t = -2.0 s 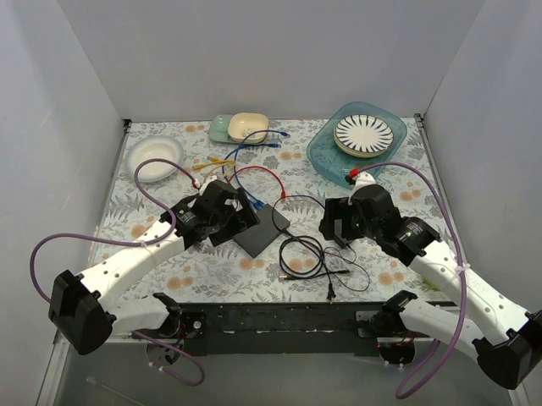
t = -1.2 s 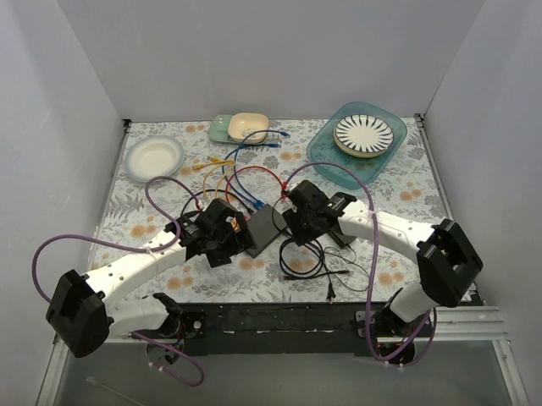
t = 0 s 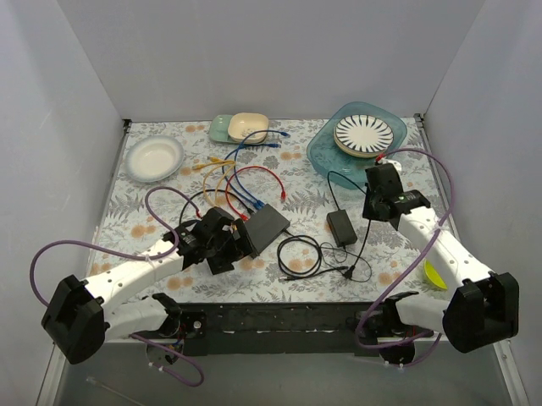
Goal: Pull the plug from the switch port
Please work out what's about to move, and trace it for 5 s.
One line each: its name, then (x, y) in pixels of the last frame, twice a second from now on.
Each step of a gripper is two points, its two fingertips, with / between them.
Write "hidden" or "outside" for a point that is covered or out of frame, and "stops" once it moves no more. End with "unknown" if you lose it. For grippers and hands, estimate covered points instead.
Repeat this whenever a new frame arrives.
black network switch: (262, 230) (262, 230) (262, 230) (261, 230) (259, 232) (249, 236) (241, 240) stops
coiled black cord: (304, 258) (304, 258) (304, 258) (304, 258) (304, 259) (302, 265) (302, 267) stops
black ethernet cable: (212, 207) (212, 207) (212, 207) (212, 207) (211, 207) (205, 209) (202, 210) stops
robot's left gripper: (233, 267)/(258, 253) (233, 263)/(257, 249) (232, 267)/(256, 252) (225, 270)/(240, 257) (233, 273)/(247, 261) (224, 271)/(240, 257) (211, 249)/(235, 228) (235, 237)/(237, 236) (238, 239)/(239, 238) (238, 241)/(240, 240) (237, 246)/(238, 245)
robot's right gripper: (370, 213)/(370, 213) (335, 209)/(362, 209) (299, 215)/(305, 214) (288, 200)/(288, 200) (284, 224)/(284, 224) (273, 253)/(273, 253) (273, 242)/(293, 232) (270, 246)/(284, 237) (262, 254)/(273, 246) (260, 253)/(268, 248) (263, 247)/(263, 247)

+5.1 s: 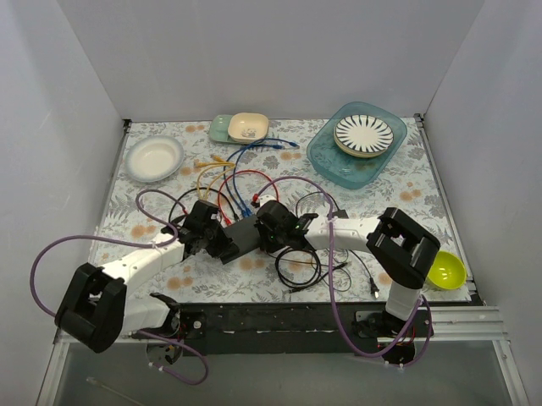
black power adapter brick: (341, 228) (341, 228) (341, 228) (341, 228) (341, 228) (342, 228) (342, 228) (342, 228) (347, 226) (382, 214) (389, 211)
coiled black cord: (302, 269) (302, 269) (302, 269) (303, 269) (305, 268) (308, 267) (308, 266) (309, 264) (317, 255) (359, 243) (367, 241)
red ethernet cable: (246, 189) (246, 189) (248, 190) (254, 190) (258, 189) stops
black ethernet cable: (200, 210) (200, 210) (202, 209) (207, 205) (211, 201) stops
yellow ethernet cable: (212, 188) (212, 188) (213, 187) (219, 185) (225, 184) stops
yellow ethernet cable: (213, 187) (213, 187) (215, 186) (222, 184) (228, 182) stops
blue ethernet cable: (255, 168) (255, 168) (258, 168) (266, 168) (272, 168) stops
blue ethernet cable: (243, 173) (243, 173) (245, 173) (253, 172) (260, 172) stops
robot's left gripper: (236, 249)/(238, 247) (250, 258)/(252, 257) (251, 264)/(252, 263) (253, 258)/(254, 257) (252, 254)/(253, 252) (236, 246)/(238, 244) (224, 254)/(230, 247) (220, 256)/(225, 249) (219, 257)/(224, 251) (210, 259)/(216, 252) (209, 242)/(215, 235)
robot's right gripper: (262, 247)/(262, 247) (262, 247)/(262, 247) (263, 248)/(263, 248) (266, 252)/(266, 252) (269, 267)/(269, 267) (325, 222)/(325, 222) (318, 211)/(333, 209) (299, 260)/(299, 260) (320, 231)/(320, 231) (365, 223)/(365, 223) (288, 220)/(288, 220)

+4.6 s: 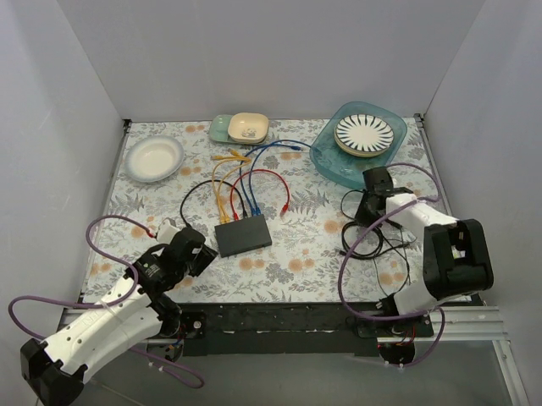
black network switch: (243, 235) (247, 238) (251, 240) (257, 243) (260, 240) (263, 238) (261, 230) (258, 223) (265, 217) stops
red ethernet cable: (258, 189) (259, 191) (260, 192) (255, 200) (234, 231) (214, 259) (215, 257) (217, 255) (235, 261) stops
black ethernet cable: (211, 201) (213, 203) (215, 204) (218, 215) (225, 256) (232, 293) (238, 291) (244, 289) (289, 274) stops
yellow ethernet cable: (225, 184) (227, 185) (228, 187) (226, 199) (216, 243) (207, 282) (212, 279) (217, 277) (253, 281) stops
yellow ethernet cable: (228, 182) (229, 184) (231, 186) (229, 197) (216, 237) (205, 272) (209, 272) (213, 271) (249, 277) stops
blue ethernet cable: (272, 168) (272, 169) (272, 170) (263, 178) (217, 213) (176, 244) (181, 245) (185, 246) (206, 276) stops
blue ethernet cable: (260, 172) (260, 173) (261, 174) (253, 183) (212, 224) (175, 261) (179, 261) (184, 262) (210, 288) stops
robot's left gripper: (209, 258)/(215, 252) (210, 238)/(217, 231) (216, 217)/(220, 213) (237, 240)/(239, 237) (262, 266)/(266, 264) (240, 210)/(246, 205) (215, 241)/(221, 237) (223, 248)/(227, 244) (240, 252)/(246, 247) (218, 251)/(236, 229) (244, 223)/(257, 208)
robot's right gripper: (360, 223)/(360, 223) (289, 226)/(289, 226) (284, 241)/(284, 241) (275, 254)/(275, 254) (290, 237)/(290, 237) (270, 240)/(270, 240) (267, 270)/(267, 270) (283, 243)/(283, 243) (290, 213)/(290, 213) (290, 238)/(303, 236) (286, 235)/(296, 237)

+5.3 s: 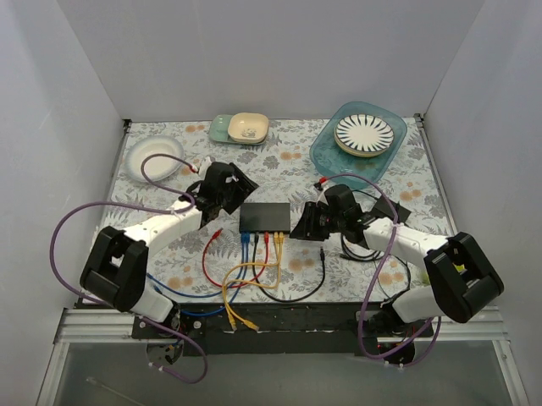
red ethernet cable: (235, 261) (235, 261) (235, 260) (241, 271) stops
yellow ethernet cable: (253, 281) (254, 280) (255, 279) (262, 283) stops
blue ethernet cable: (206, 276) (206, 276) (206, 275) (216, 287) (219, 291) stops
blue ethernet cable: (210, 288) (211, 287) (211, 286) (218, 294) stops
robot's left gripper: (242, 199)/(256, 185) (245, 200)/(259, 187) (239, 197)/(254, 186) (244, 204)/(255, 194) (233, 208)/(247, 196) (253, 213)/(265, 201) (256, 215)/(268, 204) (258, 219)/(268, 207) (261, 230)/(267, 224) (260, 236)/(265, 230) (259, 239)/(264, 233)
robot's right gripper: (290, 235)/(296, 236) (287, 233)/(289, 233) (293, 233)/(295, 233) (294, 234)/(296, 234) (297, 224)/(301, 225) (295, 225)/(313, 225) (291, 218)/(306, 228) (291, 219)/(305, 221) (289, 234)/(298, 238) (281, 237)/(287, 241) (280, 233)/(284, 236)

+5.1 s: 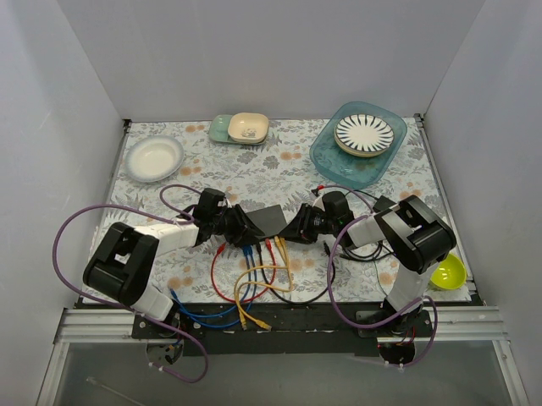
robot's left gripper: (259, 240)/(264, 234) (259, 240)/(264, 234) (260, 242)/(265, 236) (264, 243)/(269, 237) (264, 240)/(269, 234) (262, 228)/(268, 222) (255, 233)/(261, 226) (253, 234)/(260, 228) (252, 240)/(259, 233) (257, 223)/(263, 217) (260, 225)/(266, 218)
robot's right gripper: (280, 233)/(284, 236) (280, 235)/(283, 237) (281, 237)/(281, 237) (282, 245)/(282, 245) (308, 249)/(308, 249) (295, 222)/(305, 222) (278, 239)/(284, 240) (271, 236)/(278, 238) (271, 232)/(276, 235) stops

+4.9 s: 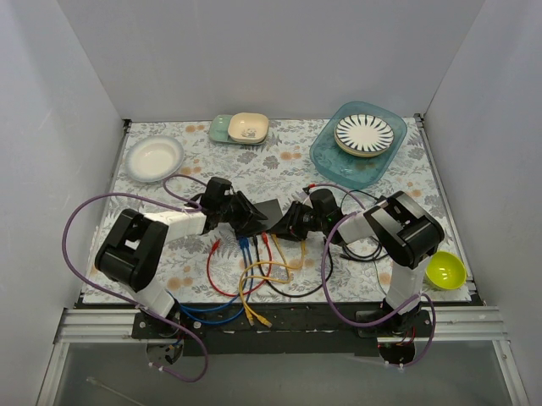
yellow ethernet cable: (269, 276) (269, 274) (269, 273) (270, 273) (276, 271) (294, 270) stops
yellow ethernet cable: (265, 281) (265, 279) (265, 277) (267, 278) (281, 282) (298, 279) stops
robot's left gripper: (260, 225)/(266, 218) (260, 225)/(265, 219) (260, 229)/(266, 223) (262, 236)/(268, 230) (258, 230)/(264, 223) (250, 220)/(256, 213) (247, 218)/(253, 211) (249, 218)/(255, 210) (249, 223)/(255, 216) (249, 224)/(255, 217) (248, 233)/(254, 225)
robot's right gripper: (271, 230)/(274, 233) (270, 228)/(272, 230) (270, 228)/(271, 229) (275, 237)/(276, 237) (309, 237)/(310, 238) (315, 218)/(325, 220) (272, 224)/(281, 226) (261, 231)/(269, 234) (260, 225)/(266, 229) (262, 225)/(264, 227) (262, 226)/(262, 226)

